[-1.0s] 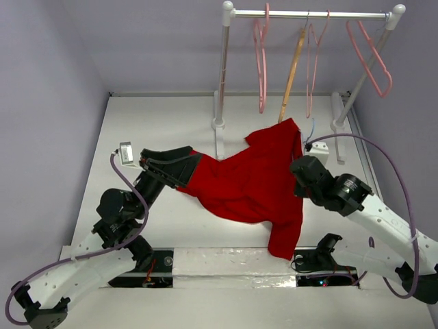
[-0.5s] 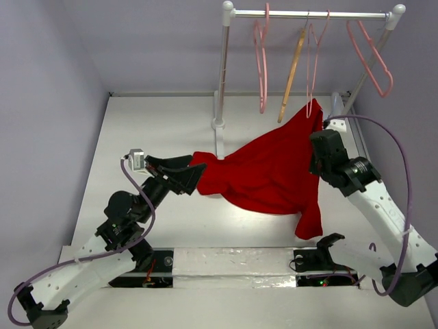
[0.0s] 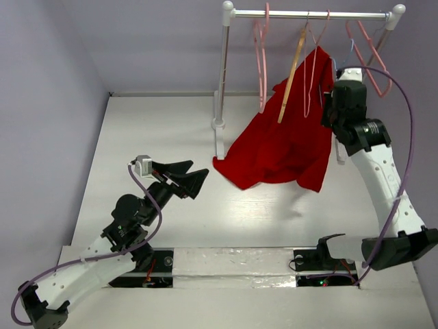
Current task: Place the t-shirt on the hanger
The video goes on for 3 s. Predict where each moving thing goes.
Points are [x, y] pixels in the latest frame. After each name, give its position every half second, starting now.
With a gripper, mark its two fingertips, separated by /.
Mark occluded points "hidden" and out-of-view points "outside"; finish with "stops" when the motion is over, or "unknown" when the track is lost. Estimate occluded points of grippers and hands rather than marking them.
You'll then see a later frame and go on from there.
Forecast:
red t-shirt: [287, 134] [299, 120] [310, 112] [311, 110] [312, 110] [319, 107] [322, 106]
blue hanger: [333, 86] [341, 70] [346, 60] [344, 58] stops
robot's right gripper: [331, 113]/[331, 113] [340, 91]/[340, 91] [342, 81]/[342, 81] [337, 79]/[337, 79] [330, 82]/[343, 83] [342, 84]/[368, 93] [313, 164]/[332, 156]

